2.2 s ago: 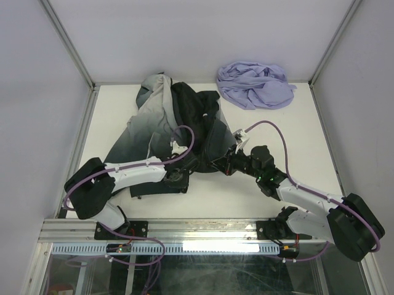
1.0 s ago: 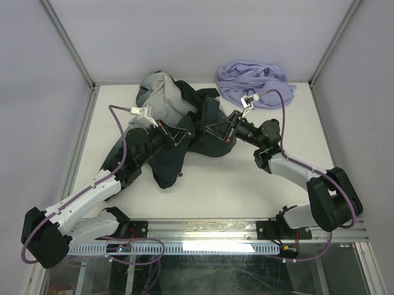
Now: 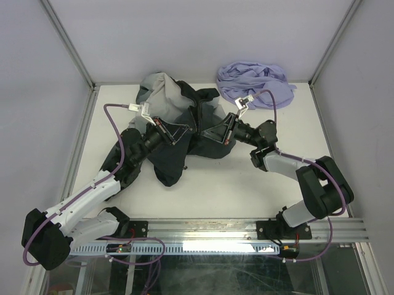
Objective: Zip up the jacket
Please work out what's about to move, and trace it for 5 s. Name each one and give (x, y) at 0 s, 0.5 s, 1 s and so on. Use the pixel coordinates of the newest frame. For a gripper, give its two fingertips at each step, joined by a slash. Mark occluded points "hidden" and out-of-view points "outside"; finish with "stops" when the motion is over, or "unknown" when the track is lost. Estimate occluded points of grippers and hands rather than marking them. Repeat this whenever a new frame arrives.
robot's left gripper: (187, 125)/(188, 125) (187, 125)/(188, 125) (188, 126)/(188, 126) (188, 129)/(189, 129) (186, 131)/(186, 131) (187, 130)/(187, 130) (188, 135)/(189, 135) (187, 137)/(190, 136) (189, 137)/(190, 136) stops
robot's right gripper: (201, 131)/(201, 131) (201, 132)/(201, 132) (201, 130)/(201, 130) (200, 129)/(200, 129) (198, 130)/(198, 130) (198, 129)/(198, 129) (197, 129)/(197, 129) (197, 134)/(197, 134) (195, 135)/(195, 135) (193, 128)/(193, 128) (197, 125)/(198, 124)

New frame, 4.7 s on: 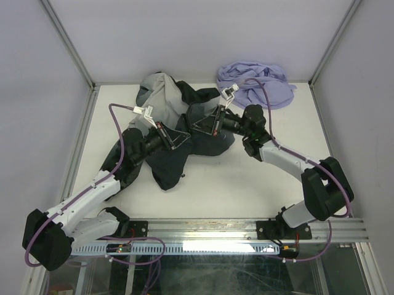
grey gradient jacket: (169, 131) (170, 133) (170, 134) (170, 134) (170, 134) (170, 135) (170, 135) (170, 135) (170, 136) (171, 140) (171, 145)
robot's left gripper: (189, 135)/(189, 134) (194, 141)/(194, 141) (198, 147)/(198, 147) (199, 150)/(199, 150) (198, 150)/(198, 150) (197, 153)/(197, 153) (196, 153)/(197, 153) (193, 160)/(193, 160) (183, 170)/(184, 170) (169, 175)/(174, 175) (181, 136)/(194, 136)
robot's right gripper: (191, 124)/(191, 124) (209, 123)/(215, 119) (210, 147)/(214, 134) (201, 158)/(203, 148) (202, 155)/(202, 151) (200, 152)/(201, 150) (200, 153)/(200, 153) (196, 146)/(196, 146) (198, 134)/(198, 134) (208, 118)/(208, 118) (198, 125)/(198, 125)

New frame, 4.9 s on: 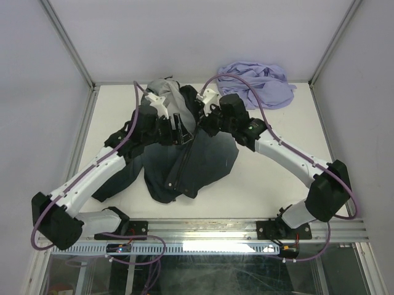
grey gradient jacket: (171, 144) (172, 149) (177, 152) (173, 147) (167, 146) (167, 147) (166, 147) (162, 149) (159, 151) stops
robot's left gripper: (179, 137)/(192, 136) (193, 138)/(193, 138) (178, 153)/(179, 153) (156, 133)/(156, 133) (147, 140)/(158, 142) (177, 122)/(194, 127) (210, 127)/(222, 133) (203, 144)/(204, 144) (204, 138)/(204, 138) stops
robot's right gripper: (199, 125)/(199, 125) (197, 126)/(197, 126) (221, 106)/(221, 106) (295, 90)/(295, 90) (261, 113)/(264, 112) (236, 131)/(243, 131) (232, 130)/(239, 132) (221, 134)/(227, 136) (216, 136)/(220, 138) (216, 135)/(218, 136) (217, 136)/(217, 136)

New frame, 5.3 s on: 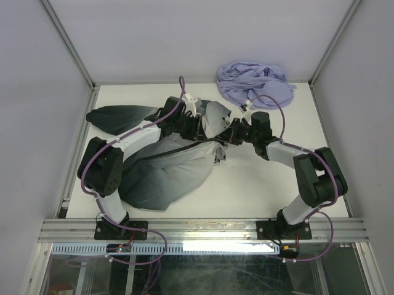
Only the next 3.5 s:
grey gradient jacket: (159, 151) (158, 151) (158, 150) (158, 150) (163, 151) (203, 154) stops
robot's left gripper: (202, 139)/(207, 140) (206, 138)/(209, 139) (207, 135)/(207, 135) (202, 128)/(202, 128) (207, 131)/(208, 131) (164, 108)/(183, 110) (102, 117)/(126, 112) (84, 123)/(109, 115)
robot's right gripper: (216, 138)/(216, 138) (214, 135)/(214, 135) (218, 128)/(218, 128) (234, 122)/(234, 122) (242, 120)/(242, 120) (278, 116)/(292, 117) (290, 120)/(317, 124) (294, 121)/(321, 125)

